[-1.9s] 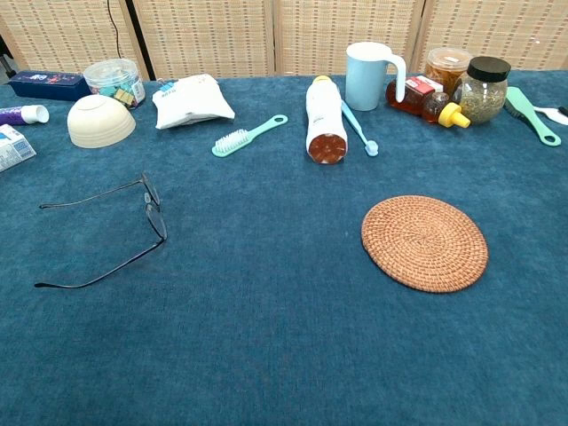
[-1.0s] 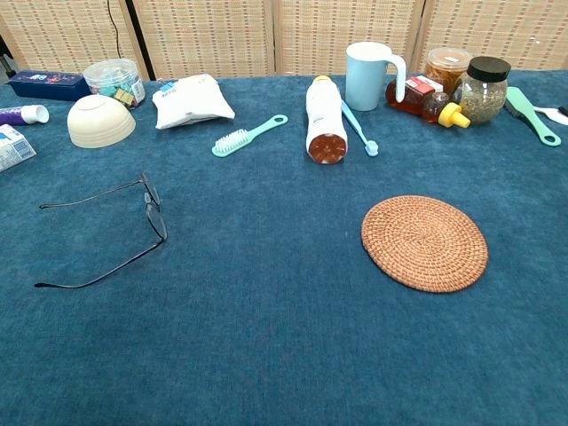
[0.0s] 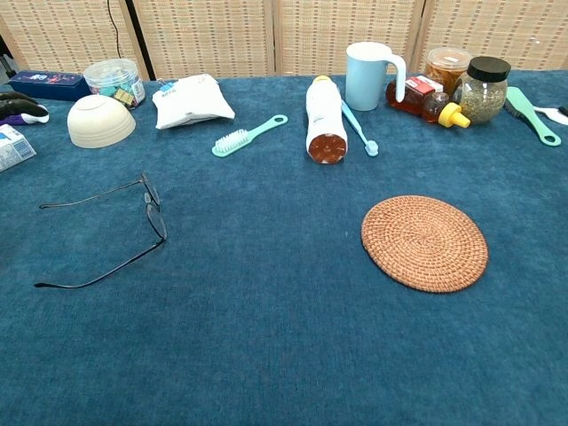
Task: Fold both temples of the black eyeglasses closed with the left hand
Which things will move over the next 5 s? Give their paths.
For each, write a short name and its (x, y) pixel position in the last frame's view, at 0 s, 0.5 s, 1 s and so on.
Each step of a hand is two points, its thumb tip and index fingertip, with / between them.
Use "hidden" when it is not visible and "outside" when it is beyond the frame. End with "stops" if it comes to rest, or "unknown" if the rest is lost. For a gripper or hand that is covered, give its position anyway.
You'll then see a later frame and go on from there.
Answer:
black eyeglasses: (129, 226) (129, 226) (129, 226) (144, 218) (174, 204) (185, 203) (185, 203) (185, 203) (185, 204) (186, 209) (188, 219)
left robot hand: (0, 193)/(48, 114) (57, 187)/(97, 111) (112, 187)/(150, 116) (166, 188)/(203, 119) (199, 184)/(237, 112) (178, 180)/(225, 105) (110, 202)/(182, 132) (92, 234)/(167, 176) (83, 252)/(148, 209) (105, 270)/(173, 222) (123, 263)/(196, 199)

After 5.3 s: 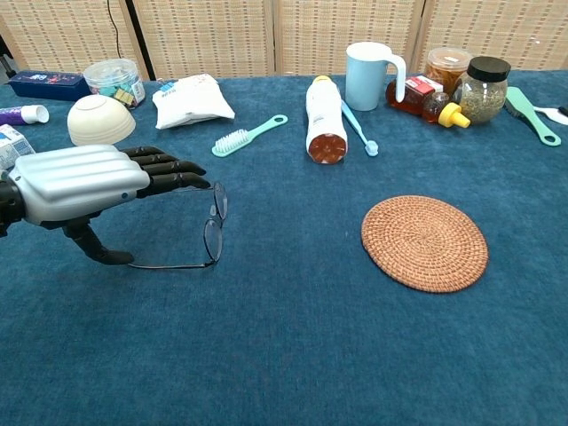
black eyeglasses: (190, 225) (190, 225) (190, 225) (189, 222) (187, 220) (169, 222) (167, 234) (168, 246) stops
left robot hand: (134, 259)/(210, 185) (157, 271)/(232, 199) (182, 281)/(252, 209) (183, 271)/(247, 201) (182, 264)/(220, 226) (178, 255)/(194, 234) (175, 256)/(216, 210) (165, 254)/(235, 181) (125, 229)/(192, 156) (83, 202)/(142, 133) (82, 223)/(143, 159)

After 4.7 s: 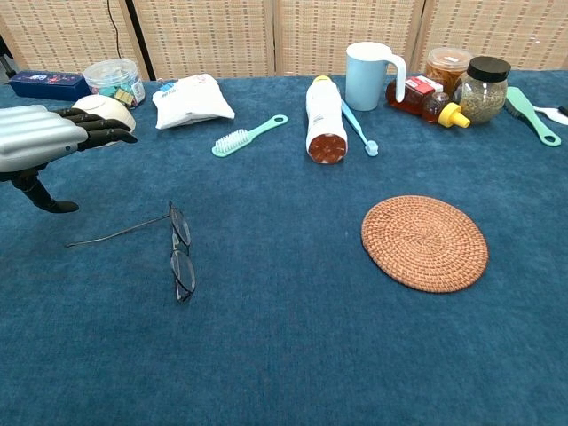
black eyeglasses: (167, 248) (167, 248) (165, 249) (165, 249) (167, 256) (188, 256) (207, 245) stops
left robot hand: (79, 208)/(137, 141) (84, 233)/(147, 170) (98, 245)/(165, 181) (133, 255)/(202, 187) (190, 271)/(265, 200) (239, 249)/(297, 175) (244, 226)/(294, 153) (191, 231)/(253, 167) (159, 252)/(225, 193) (170, 269)/(233, 201) (167, 271)/(229, 202)

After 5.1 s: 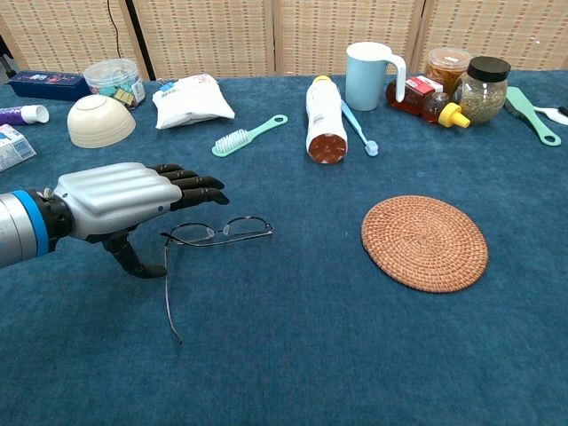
black eyeglasses: (207, 246) (207, 246) (215, 248) (215, 248) (220, 248) (220, 248) (209, 251) (193, 250) (188, 252) (152, 259) (143, 261)
left robot hand: (167, 272)/(228, 202) (164, 277)/(226, 209) (171, 277)/(225, 223) (172, 276)/(226, 220) (178, 278)/(228, 230) (181, 275)/(222, 237) (178, 265)/(206, 241) (168, 258)/(191, 241) (163, 244)/(214, 189) (96, 204)/(152, 129) outside

